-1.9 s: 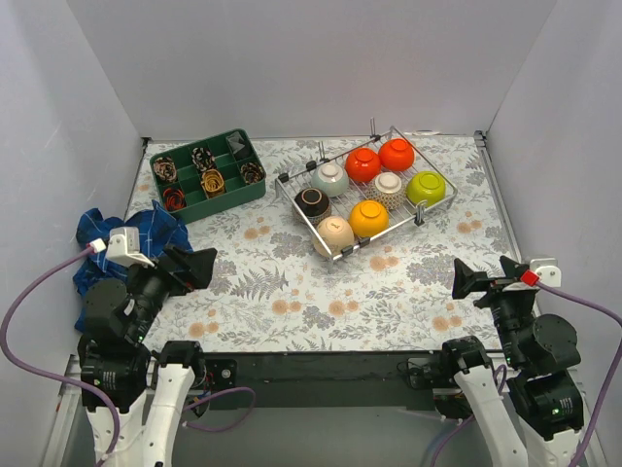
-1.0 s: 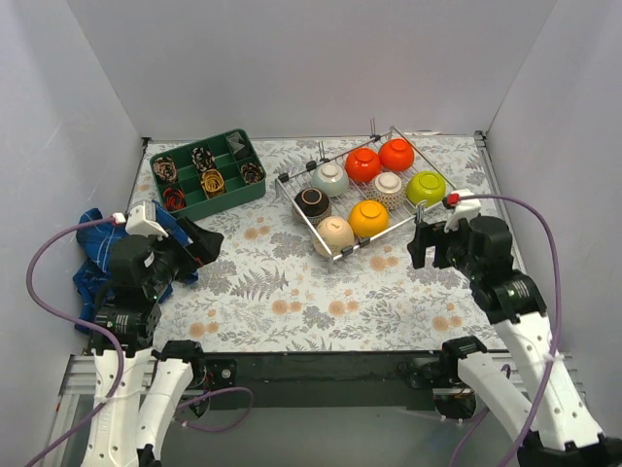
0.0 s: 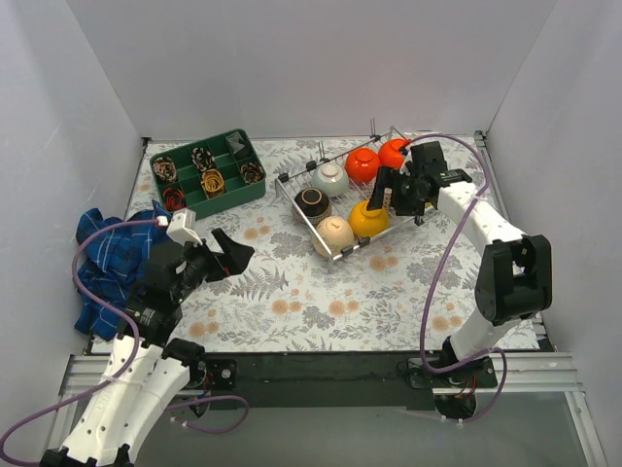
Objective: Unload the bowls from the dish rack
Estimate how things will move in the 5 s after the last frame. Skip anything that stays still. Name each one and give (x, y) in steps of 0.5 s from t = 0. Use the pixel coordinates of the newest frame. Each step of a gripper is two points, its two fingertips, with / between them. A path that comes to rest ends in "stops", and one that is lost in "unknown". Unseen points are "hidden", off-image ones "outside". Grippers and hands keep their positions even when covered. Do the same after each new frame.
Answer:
robot's right gripper: (369, 207)/(396, 212) (367, 205)/(391, 213) (365, 203)/(388, 214) (368, 205)/(392, 218) (374, 210)/(400, 221) (359, 215)/(388, 217) (364, 208)/(385, 206) (359, 205)/(382, 202) stops

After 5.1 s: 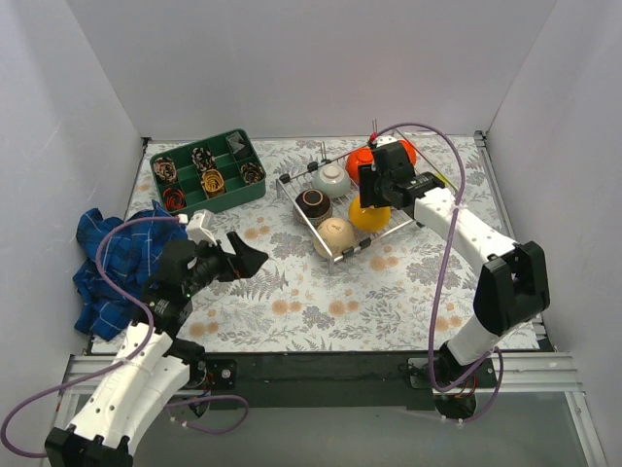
yellow bowl: (369, 213) (364, 203) (348, 210) (338, 215) (327, 218) (302, 221) (258, 233) (238, 243) (233, 245) stops
robot's left gripper: (241, 257)/(267, 254) (272, 227)/(291, 219) (316, 215)/(331, 205) (327, 215)/(333, 207) (328, 214)/(329, 213) (309, 206)/(311, 206) (265, 243)/(268, 243) (250, 247)/(253, 248) (234, 234)/(268, 242) (224, 244)/(260, 242) (219, 251)/(253, 249)
robot's right gripper: (362, 199)/(382, 197) (360, 188)/(379, 186) (350, 196)/(366, 195) (345, 202)/(359, 202) (349, 204)/(349, 204) (350, 213)/(364, 212) (366, 230)/(392, 225) (372, 237)/(400, 231) (374, 230)/(404, 220) (380, 214)/(405, 192) (380, 207)/(396, 180)

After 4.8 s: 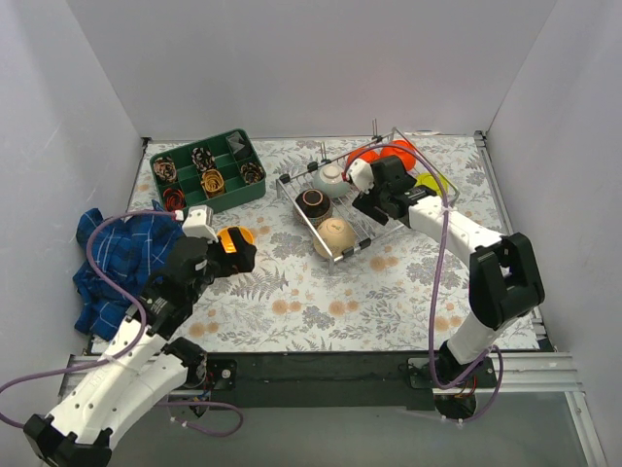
brown and white patterned bowl: hidden (388, 191) (388, 191) (388, 191) (388, 191) hidden (379, 194) (374, 191) (357, 190) (340, 208) (333, 218)
robot's left gripper: (220, 250)/(254, 246) (221, 250)/(253, 248) (221, 248)/(254, 248) (221, 248)/(253, 248) (220, 248)/(252, 248) (227, 249)/(259, 249) (237, 248)/(268, 249) (252, 241)/(281, 242) (270, 228)/(296, 225) (291, 218)/(315, 212) (312, 220)/(324, 216)
robot's right gripper: (382, 209)/(400, 183) (380, 211)/(393, 184) (382, 207)/(394, 181) (382, 207)/(392, 183) (376, 209)/(388, 186) (366, 208)/(385, 189) (361, 202)/(383, 186) (361, 191)/(386, 183) (351, 179)/(374, 177) (343, 198)/(359, 199) (340, 205)/(352, 208)

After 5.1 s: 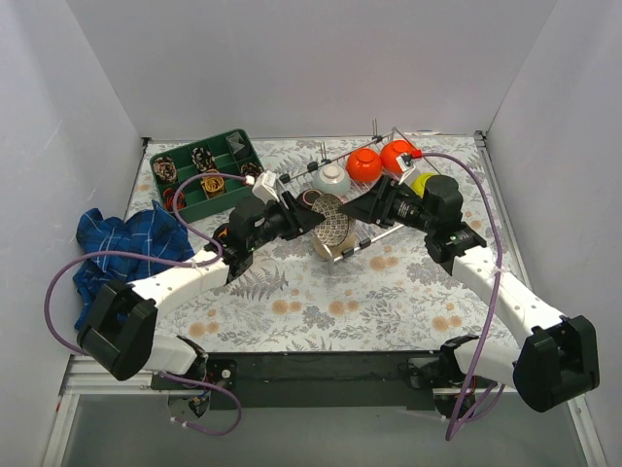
brown and white patterned bowl: (332, 220) (318, 225) (290, 254) (283, 272) stops
beige bowl: (334, 237) (334, 237) (334, 237) (334, 237) (334, 237) (334, 237) (335, 237) (337, 235) (351, 222) (362, 211) (364, 209)
wire dish rack: (367, 195) (367, 195) (367, 195) (367, 195) (367, 195) (367, 195) (367, 195) (367, 195) (369, 191) (375, 182) (376, 179)
dark brown bowl: (313, 206) (313, 206) (313, 206) (313, 206) (313, 206) (313, 206) (313, 206) (312, 205) (316, 203) (325, 196) (328, 194)
pale blue bowl: (331, 180) (331, 180) (331, 180) (331, 180) (331, 180) (331, 180) (331, 180) (331, 180) (334, 177) (340, 169) (342, 167)
red-orange bowl: (363, 165) (363, 165) (363, 165) (363, 165) (363, 165) (363, 165) (363, 165) (363, 165) (365, 162) (369, 152) (370, 149)
red-orange bowl: (398, 156) (398, 156) (398, 156) (398, 156) (398, 156) (398, 156) (398, 156) (398, 156) (398, 152) (401, 140) (401, 137)
lime green bowl: (429, 189) (429, 189) (429, 189) (429, 189) (429, 189) (429, 189) (429, 189) (429, 189) (430, 184) (433, 169) (433, 164)
robot's left gripper: (317, 218)/(323, 216) (311, 228)/(312, 227) (267, 259)/(269, 258) (263, 281)/(265, 280) (264, 278)/(266, 278) (254, 275)/(276, 267) (237, 255)/(267, 245) (227, 255)/(259, 250) stops
robot's right gripper: (340, 206)/(351, 210) (340, 215)/(351, 216) (363, 225)/(388, 221) (371, 236)/(398, 229) (371, 237)/(398, 229) (368, 225)/(395, 216) (337, 234)/(363, 223) (328, 233)/(353, 220) (355, 211)/(382, 199) (363, 201)/(389, 189) (356, 211)/(381, 193)

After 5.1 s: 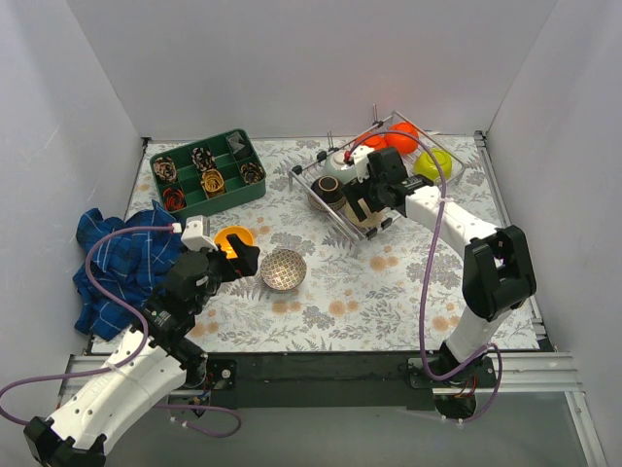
beige bowl: (363, 209) (363, 209) (360, 211) (341, 219) (337, 221) stops
wire dish rack: (376, 179) (376, 179) (374, 179) (366, 183) stops
dark brown bowl: (328, 194) (328, 194) (324, 193) (313, 194) (311, 195) stops
pale blue bowl: (342, 167) (342, 167) (339, 167) (330, 168) (329, 170) stops
red-orange bowl: (370, 149) (370, 149) (368, 149) (363, 152) (363, 155) stops
red-orange bowl: (401, 137) (401, 137) (401, 138) (397, 144) (397, 147) stops
lime green bowl: (432, 164) (432, 164) (431, 166) (423, 174) (424, 178) stops
robot's left gripper: (225, 252)/(257, 247) (225, 252)/(257, 247) (226, 252)/(258, 248) (226, 253)/(258, 249) (228, 254)/(260, 250) (230, 254)/(261, 251) (231, 254)/(263, 253) (234, 253)/(266, 253) stops
robot's right gripper: (357, 211)/(382, 193) (355, 213)/(379, 198) (352, 215)/(377, 201) (332, 238)/(356, 224) (329, 233)/(356, 222) (337, 203)/(363, 207) (335, 211)/(357, 222) (331, 209)/(351, 221) (330, 211)/(350, 221) (331, 217)/(348, 225) (333, 213)/(350, 219)

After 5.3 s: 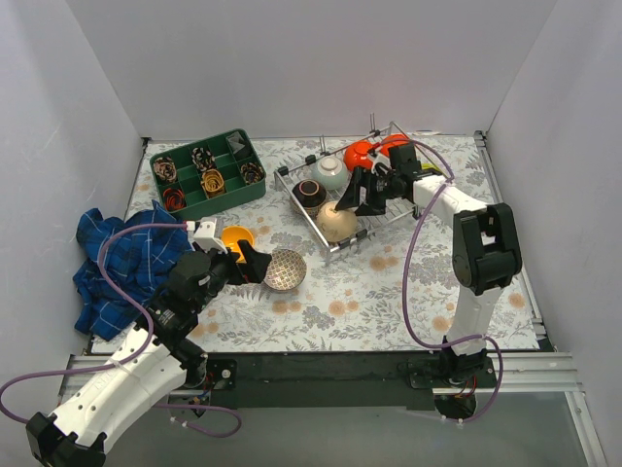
beige bowl: (336, 221) (344, 213) (349, 205) (354, 195) hidden (354, 208) (340, 212) (330, 216) (323, 217) (303, 208) (292, 202)
robot's left gripper: (239, 253)/(269, 255) (239, 253)/(270, 255) (239, 253)/(270, 255) (239, 255)/(269, 256) (243, 258)/(273, 253) (248, 232)/(280, 219) (269, 208)/(300, 191) (289, 223)/(316, 207) (304, 228)/(309, 225) (295, 229)/(297, 228) (263, 208)/(266, 207)
robot's right gripper: (338, 207)/(355, 213) (348, 199)/(364, 204) (351, 189)/(367, 192) (352, 187)/(372, 180) (342, 208)/(360, 185) (345, 223)/(354, 201) (333, 228)/(334, 213) (322, 236)/(318, 223) (320, 238)/(314, 226) (319, 243)/(312, 229) (331, 250)/(345, 228)

